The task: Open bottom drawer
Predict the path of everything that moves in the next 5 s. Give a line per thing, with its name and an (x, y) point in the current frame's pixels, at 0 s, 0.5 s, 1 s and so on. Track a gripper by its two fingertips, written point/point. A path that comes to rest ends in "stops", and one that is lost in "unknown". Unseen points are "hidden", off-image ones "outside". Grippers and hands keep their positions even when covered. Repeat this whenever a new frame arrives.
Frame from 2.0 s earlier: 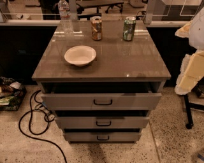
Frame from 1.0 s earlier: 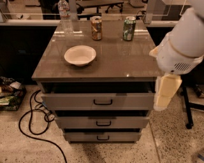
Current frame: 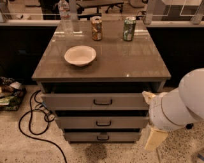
robot gripper with yellow fingers: (143, 93)/(148, 150) (141, 91)/(144, 147) (132, 96)/(132, 147) (120, 110)/(121, 158) (112, 122)/(113, 162) (112, 123)/(114, 162) (113, 126)/(115, 162) (112, 133)/(114, 162) (109, 137)/(111, 162) (106, 140)/(109, 162) (108, 139)/(111, 162)

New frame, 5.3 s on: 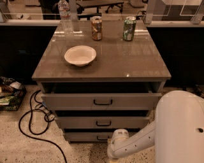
robot gripper with yellow fingers: (109, 139)/(112, 162) (106, 139)/(110, 162) (104, 140)/(108, 162) (102, 140)/(106, 162) (101, 139)/(106, 162) (101, 139)/(106, 162) (100, 139)/(107, 162) (100, 139)/(107, 162) (101, 137)/(107, 162) stops

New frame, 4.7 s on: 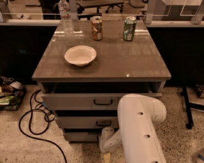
robot gripper with yellow fingers: (100, 137)/(107, 162) (100, 137)/(107, 162) (102, 137)/(108, 162) (103, 137)/(109, 162) (103, 138)/(109, 162) (104, 138)/(107, 156) (104, 139)/(105, 143) (104, 143)/(105, 147) (104, 145)/(105, 148) stops

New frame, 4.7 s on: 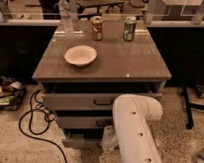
grey drawer with black handle: (102, 139) (102, 139) (102, 140) (102, 140) (102, 141) (102, 143) (102, 144) (102, 146) (101, 148) (102, 148) (101, 151)
robot gripper with yellow fingers: (104, 145)/(105, 148) (104, 146)/(105, 148) (104, 147)/(105, 149) (104, 148)/(105, 151) (104, 150)/(105, 153) (103, 153)/(104, 156) (103, 156)/(103, 159) (102, 159)/(103, 161) (101, 162)/(101, 162) (101, 162)/(101, 162) outside

